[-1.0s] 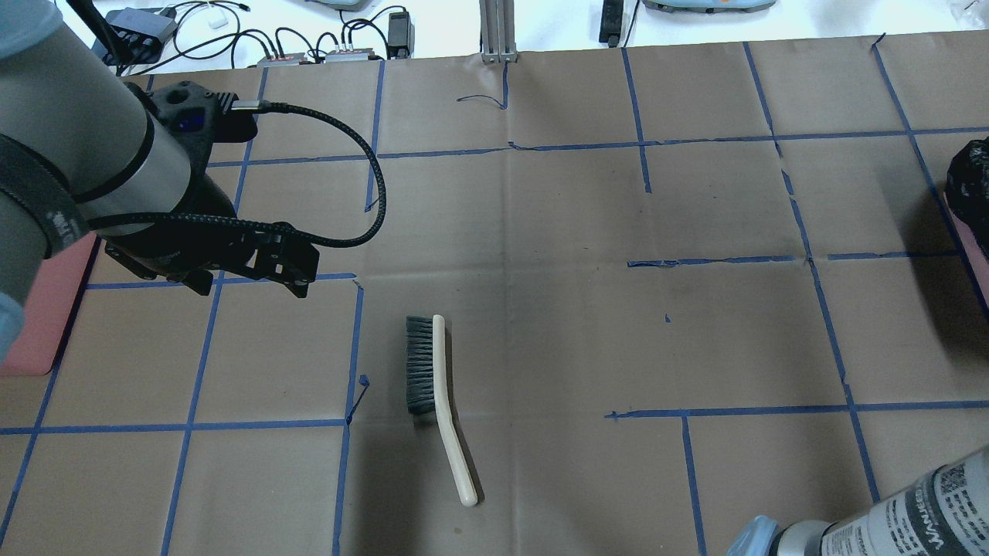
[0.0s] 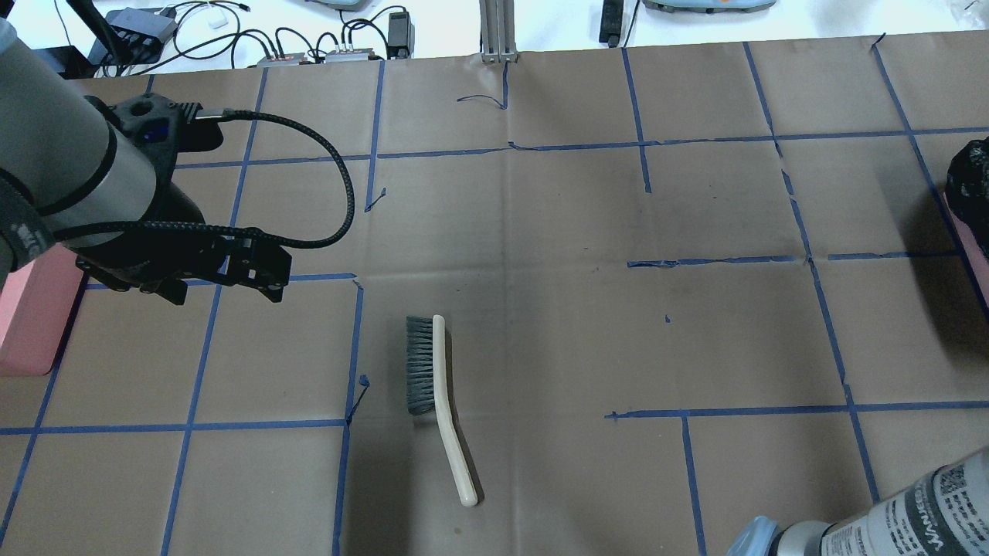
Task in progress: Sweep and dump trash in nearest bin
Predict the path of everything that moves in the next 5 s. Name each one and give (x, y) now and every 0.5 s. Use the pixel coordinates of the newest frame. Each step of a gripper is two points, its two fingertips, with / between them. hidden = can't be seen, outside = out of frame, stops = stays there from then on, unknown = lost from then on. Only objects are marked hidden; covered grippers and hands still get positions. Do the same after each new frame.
white dustpan: hidden hidden hidden hidden (986, 164) (930, 144) (821, 134) (692, 144) (574, 153) (512, 168) (496, 186)
robot's left gripper: (191, 297)/(279, 295) (172, 264)/(260, 263) (177, 232)/(264, 234) (191, 230)/(277, 235) (193, 231)/(279, 237) (195, 235)/(280, 240) (196, 237)/(281, 243) stops
robot's right gripper: outside outside outside outside outside outside (883, 189)/(904, 179) (725, 196)/(747, 189) (601, 191)/(623, 186) (515, 217)/(534, 213) (508, 231)/(528, 228)

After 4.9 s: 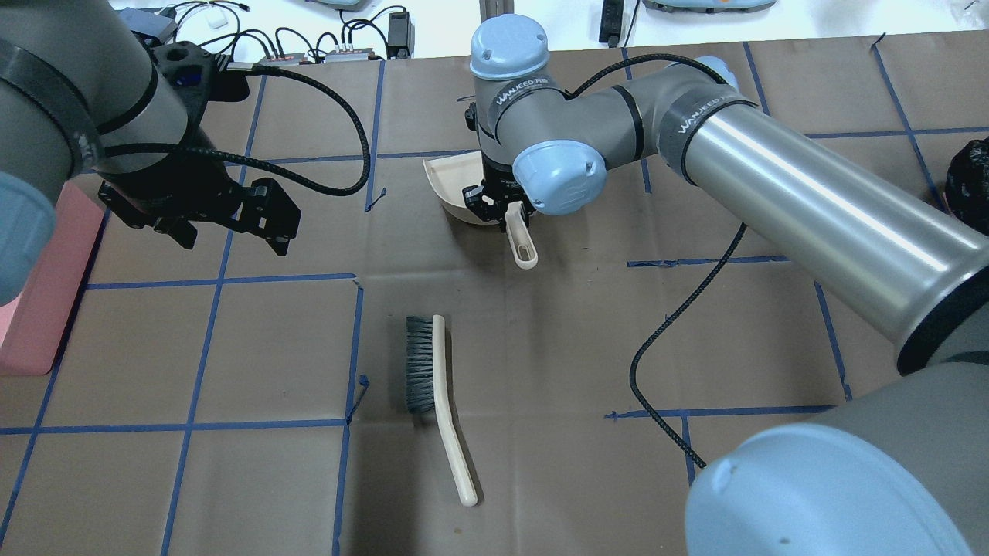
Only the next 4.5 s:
robot's right gripper: (508, 231)/(527, 228) (512, 233)/(531, 231) (511, 230)/(530, 228) (508, 227)/(527, 225) (496, 219)/(548, 213) (548, 188)/(608, 180) (650, 175)/(720, 164) (701, 193)/(781, 184) (704, 221)/(786, 212) (706, 216)/(789, 208)

